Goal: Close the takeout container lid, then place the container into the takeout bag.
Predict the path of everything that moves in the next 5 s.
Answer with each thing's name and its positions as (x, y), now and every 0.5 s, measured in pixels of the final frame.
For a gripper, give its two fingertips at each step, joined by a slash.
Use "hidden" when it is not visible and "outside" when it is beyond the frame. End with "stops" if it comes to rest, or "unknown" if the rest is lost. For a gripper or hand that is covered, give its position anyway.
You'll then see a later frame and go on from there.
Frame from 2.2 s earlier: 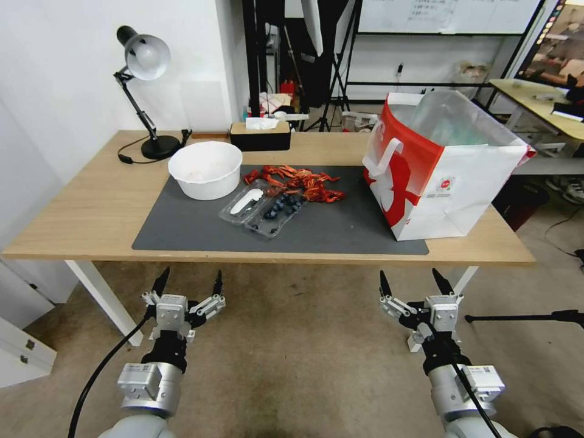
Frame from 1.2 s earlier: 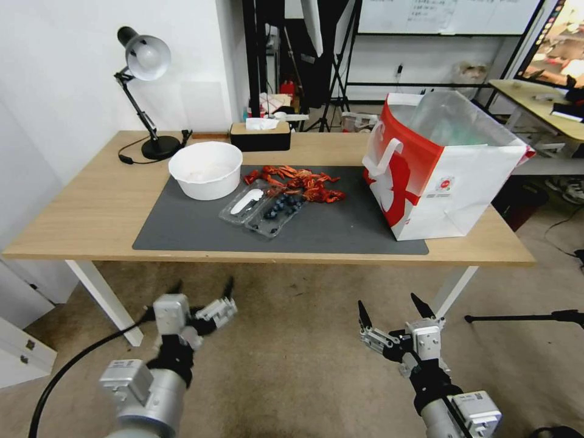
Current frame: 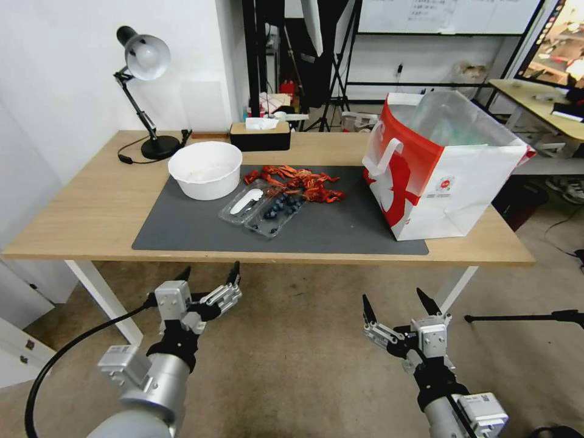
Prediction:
robot's left gripper: (191, 269)/(238, 263) (213, 247)/(252, 246) (222, 233)/(256, 239) (229, 227)/(259, 234) (237, 227)/(266, 234) (241, 228)/(269, 235) (242, 227)/(269, 233) (247, 226)/(274, 232) (253, 225)/(279, 232) (261, 227)/(288, 235) (270, 232)/(298, 242)

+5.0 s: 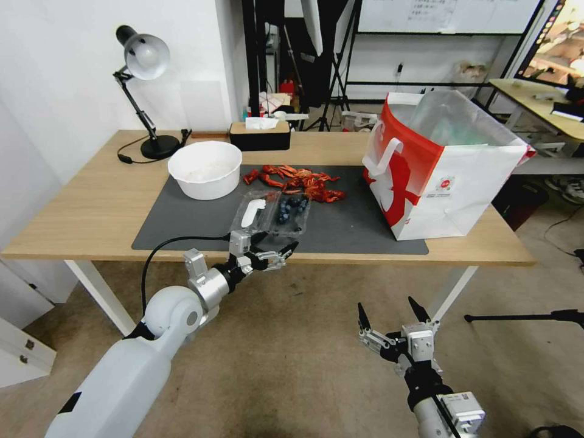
robot's left gripper: (270, 232)/(297, 242) (281, 236)/(309, 247) (279, 239)/(307, 250) (275, 250)/(304, 262) (246, 250)/(281, 262) (180, 276)/(223, 282) (185, 282)/(228, 288) (197, 279)/(238, 283) (219, 263)/(253, 251) (249, 259)/(268, 234) (260, 250)/(277, 224)
robot's right gripper: (407, 298)/(359, 305) (407, 299)/(359, 306) (406, 300)/(358, 307) (404, 300)/(356, 307) (401, 296)/(353, 304) (398, 290)/(350, 301) (405, 290)/(356, 298) (406, 289)/(358, 297) (400, 288)/(353, 296) (401, 291)/(354, 299) (399, 294)/(353, 302)

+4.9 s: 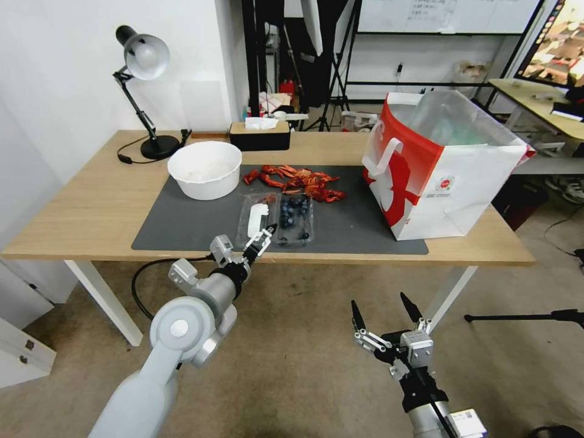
clear plastic takeout container: (276, 220) (276, 220) (276, 218) (276, 217) (276, 214) (276, 210) (278, 208) (278, 208) (278, 206) (284, 210) (291, 210)
robot's left gripper: (259, 252)/(277, 226) (263, 249)/(280, 223) (264, 245)/(282, 219) (265, 244)/(282, 218) (266, 238)/(284, 214) (266, 228)/(294, 217) (267, 227)/(300, 226) (266, 227)/(301, 233) (262, 223)/(297, 231) (262, 219)/(298, 231) (270, 212)/(306, 226)

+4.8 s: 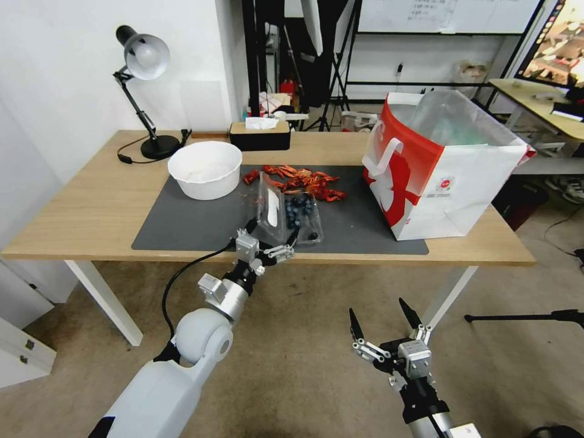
clear plastic takeout container: (288, 211) (296, 210) (303, 209) (305, 211) (305, 214) stops
robot's left gripper: (263, 214)/(299, 226) (284, 210)/(319, 226) (306, 209)/(339, 225) (316, 215)/(345, 222) (318, 213)/(345, 208) (318, 212)/(332, 211) (320, 216)/(320, 216) stops
robot's right gripper: (398, 300)/(350, 311) (399, 299)/(351, 309) (400, 298)/(352, 309) (400, 299)/(352, 309) (399, 300)/(352, 311) (401, 297)/(353, 307) (425, 275)/(378, 275) (422, 239)/(394, 225) (402, 223)/(381, 206) (376, 210)/(357, 192) (359, 215)/(337, 198)

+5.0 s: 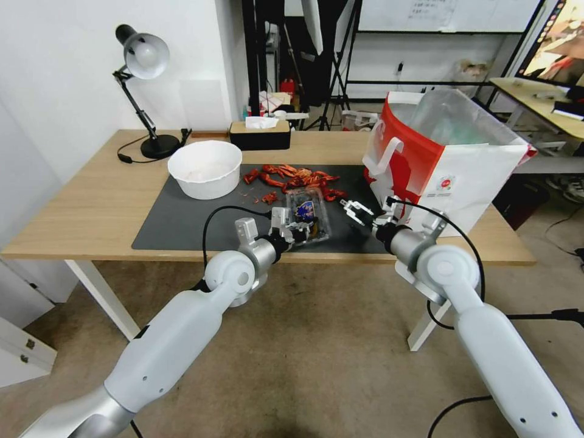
clear plastic takeout container: (308, 216) (309, 215) (309, 215) (310, 216) (310, 216) (309, 218) (310, 217) (305, 216) (305, 203) (309, 135) (387, 75)
robot's left gripper: (317, 218)/(317, 218) (316, 220)/(316, 220) (314, 220)/(314, 220) (313, 220)/(313, 220) (313, 221)/(314, 221) (311, 220)/(311, 220) (297, 215)/(297, 215) (245, 219)/(255, 221) (212, 227)/(241, 233) (199, 242)/(234, 247) (192, 247)/(228, 251)
robot's right gripper: (359, 215)/(337, 198) (347, 210)/(323, 195) (333, 212)/(308, 197) (330, 216)/(304, 201) (325, 214)/(311, 205) (320, 213)/(320, 212) (322, 211)/(321, 211) (316, 207)/(316, 207) (317, 198)/(317, 198) (316, 152)/(316, 152) (403, 33)/(403, 33)

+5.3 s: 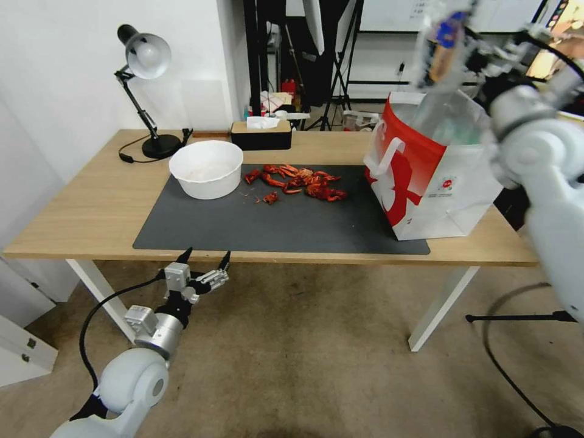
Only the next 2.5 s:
clear plastic takeout container: (444, 42) (456, 91) hidden hidden hidden hidden
robot's left gripper: (193, 248)/(229, 251) (198, 249)/(235, 253) (199, 252)/(235, 255) (199, 253)/(235, 255) (193, 253)/(231, 254) (191, 263)/(229, 265)
robot's right gripper: (474, 26)/(474, 26) (490, 76)/(490, 76) (494, 93)/(475, 85) (474, 98)/(428, 102) (461, 154)/(411, 167) (469, 251)/(420, 252)

